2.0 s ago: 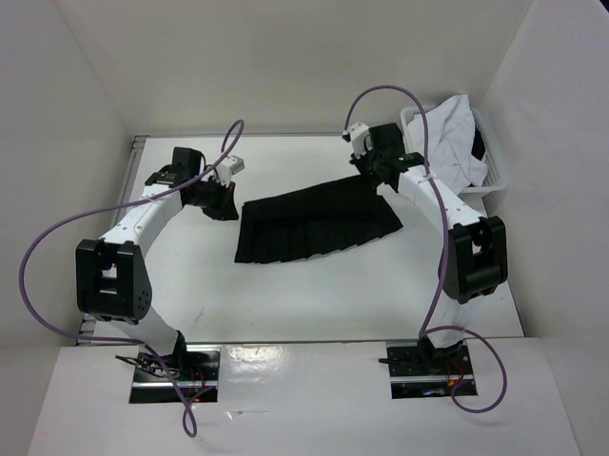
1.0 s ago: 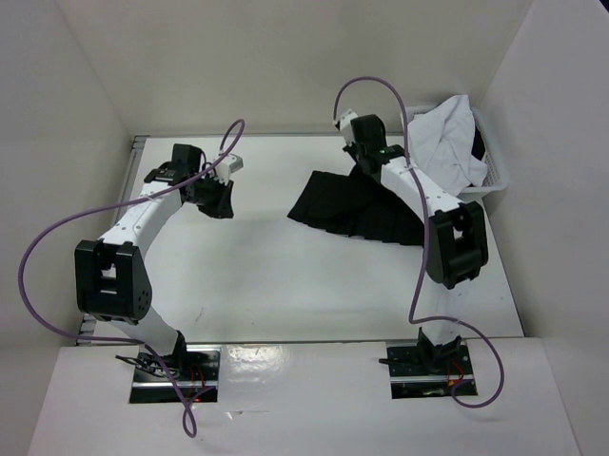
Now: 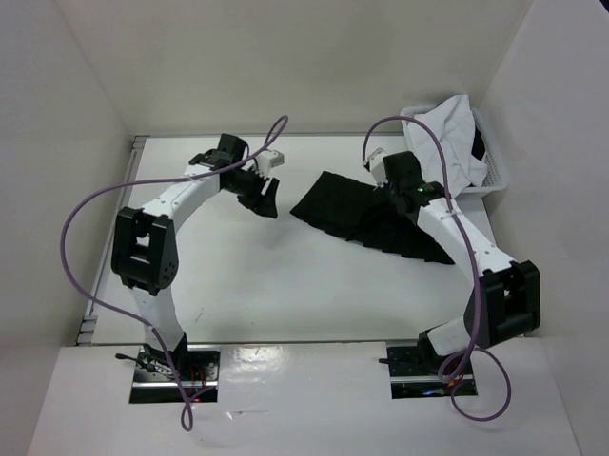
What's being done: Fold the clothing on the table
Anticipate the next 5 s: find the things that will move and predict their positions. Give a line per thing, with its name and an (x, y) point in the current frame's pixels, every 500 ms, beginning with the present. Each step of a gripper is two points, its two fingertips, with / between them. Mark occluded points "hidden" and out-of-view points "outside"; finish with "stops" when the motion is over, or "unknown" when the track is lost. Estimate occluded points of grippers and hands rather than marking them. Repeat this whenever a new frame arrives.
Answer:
black pleated skirt: (369, 219) (371, 222) (372, 223) (371, 223) (369, 224) (354, 228) (328, 223) (313, 221) (316, 223) stops
robot's left gripper: (266, 208)/(278, 216) (298, 196)/(315, 205) (311, 205)/(330, 213) (302, 202)/(320, 209) (309, 209)/(314, 211) (286, 216)/(286, 216) (259, 214)/(259, 214) (250, 214)/(250, 214) (249, 214)/(249, 214) (248, 216)/(248, 216) (246, 220)/(246, 220)
robot's right gripper: (406, 200)/(406, 200) (409, 202)/(409, 202) (412, 202)/(412, 202) (414, 202)/(414, 202) (414, 202)/(414, 202) (401, 202)/(401, 202) (370, 214)/(370, 214) (361, 242)/(368, 230) (360, 257)/(367, 243) (370, 227)/(379, 217) (366, 231)/(375, 224)

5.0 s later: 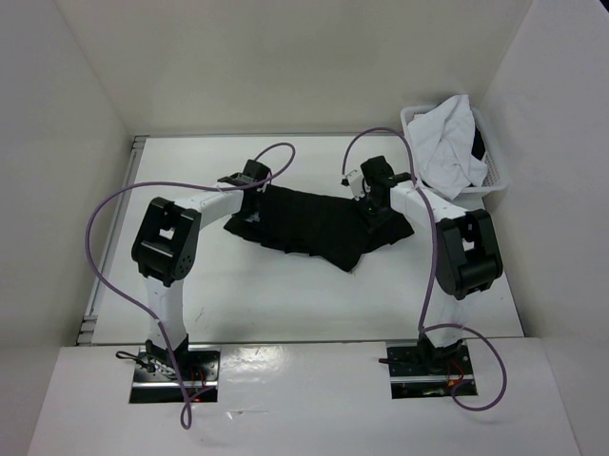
robot's left gripper: (246, 220)/(246, 220) (246, 222)/(246, 222) (242, 227)/(242, 227) (227, 229)/(245, 233) (237, 239)/(251, 242) (242, 240)/(244, 241) stops
robot's right gripper: (366, 231)/(375, 224) (363, 234)/(372, 227) (348, 240)/(357, 228) (349, 253)/(357, 240) (350, 253)/(358, 240) (350, 254)/(358, 241) (352, 270)/(358, 256) (348, 275)/(357, 253) (344, 275)/(353, 252) (349, 262)/(352, 255) (353, 241)/(353, 241)

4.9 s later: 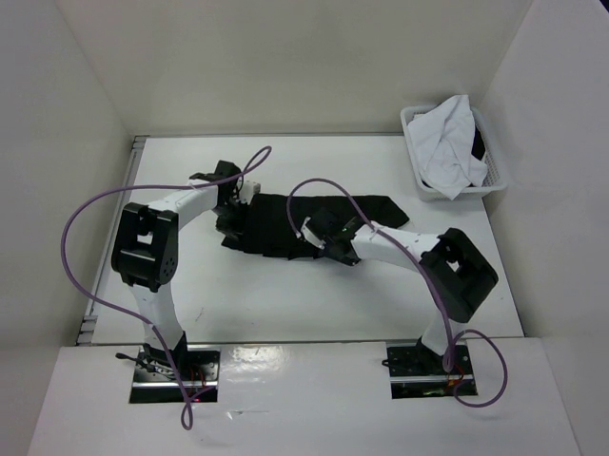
black pleated skirt: (310, 224) (304, 220) (301, 218) (301, 213) (301, 209) (302, 206) (317, 210) (319, 209) (321, 210) (322, 211) (326, 210)
robot's left gripper: (242, 241)/(242, 241) (235, 207)/(235, 207) (231, 197)/(231, 197) (230, 169)/(230, 169) (234, 168)/(234, 168) (240, 177)/(240, 177) (241, 201)/(241, 201) (243, 218)/(243, 218) (243, 223)/(243, 223) (221, 222)/(243, 227) (188, 222)/(216, 224)
robot's right gripper: (354, 252)/(354, 252) (355, 212)/(355, 212) (356, 176)/(356, 176) (356, 141)/(356, 141) (355, 139)/(355, 139) (356, 142)/(356, 142) (372, 159)/(372, 159) (375, 186)/(375, 186) (374, 206)/(374, 206) (371, 226)/(384, 203) (380, 212)/(404, 199)

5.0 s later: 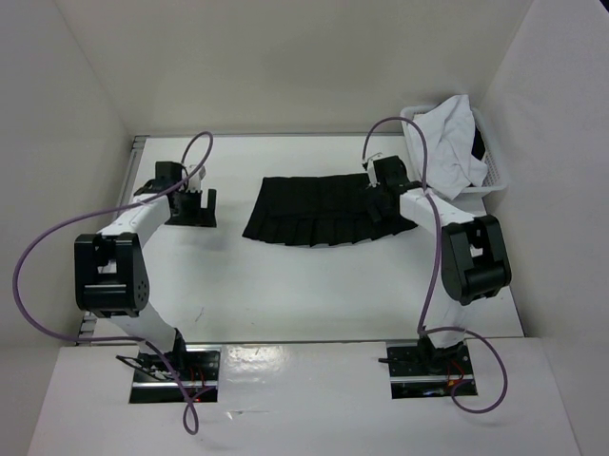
robot's left gripper: (188, 223)/(216, 225) (161, 217)/(191, 215) (151, 216)/(182, 214) (144, 214)/(176, 211) (140, 217)/(172, 213) (141, 218)/(172, 215) (148, 210)/(179, 211) (154, 215)/(184, 218) (201, 202)/(227, 209) (227, 184)/(250, 188) (251, 177)/(269, 182)
robot's right gripper: (380, 213)/(404, 201) (405, 217)/(434, 214) (399, 219)/(428, 217) (393, 225)/(421, 225) (391, 213)/(417, 214) (394, 204)/(422, 204) (409, 186)/(442, 183) (401, 191)/(433, 190) (363, 191)/(391, 182) (369, 196)/(396, 186) (371, 202)/(397, 189)

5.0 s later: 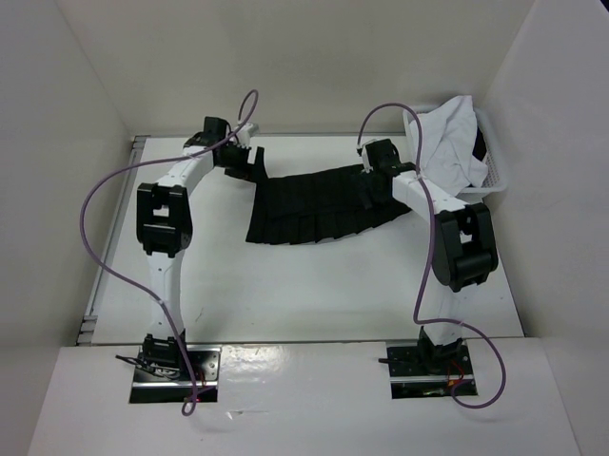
black pleated skirt: (324, 204) (324, 204) (305, 216) (287, 226) (286, 228) (285, 230) (284, 231) (284, 226) (284, 222) (281, 222) (275, 229)
robot's left gripper: (251, 177)/(269, 182) (260, 186)/(276, 191) (258, 209)/(258, 209) (224, 231)/(224, 231) (221, 235)/(221, 235) (220, 235)/(220, 235) (220, 235)/(220, 235) (220, 234)/(220, 234) (226, 232)/(226, 232) (236, 217)/(236, 217) (239, 214)/(239, 214)
robot's right gripper: (371, 202)/(397, 189) (371, 204)/(397, 190) (370, 204)/(396, 191) (342, 195)/(364, 185) (351, 194)/(369, 190) (348, 200)/(364, 195) (332, 208)/(346, 203) (332, 214)/(334, 213) (333, 200)/(334, 200) (306, 189)/(307, 188) (280, 214)/(280, 214)

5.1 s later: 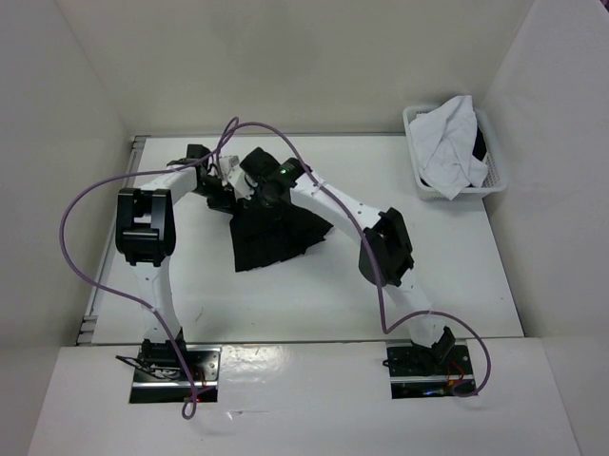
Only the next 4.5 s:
robot's left gripper: (240, 214)/(240, 214) (242, 214)/(242, 214) (241, 215)/(241, 215) (200, 209)/(210, 209) (237, 168)/(247, 172) (263, 207)/(269, 208) (239, 240)/(246, 241) (220, 223)/(227, 224) (245, 199)/(250, 200) (235, 232)/(237, 228)
robot's right gripper: (272, 215)/(272, 215) (251, 239)/(259, 218) (261, 226)/(270, 204) (294, 213)/(305, 191) (325, 213)/(339, 192) (336, 216)/(350, 196) (335, 215)/(349, 194) (337, 216)/(352, 195) (345, 217)/(361, 196) (344, 219)/(359, 198)

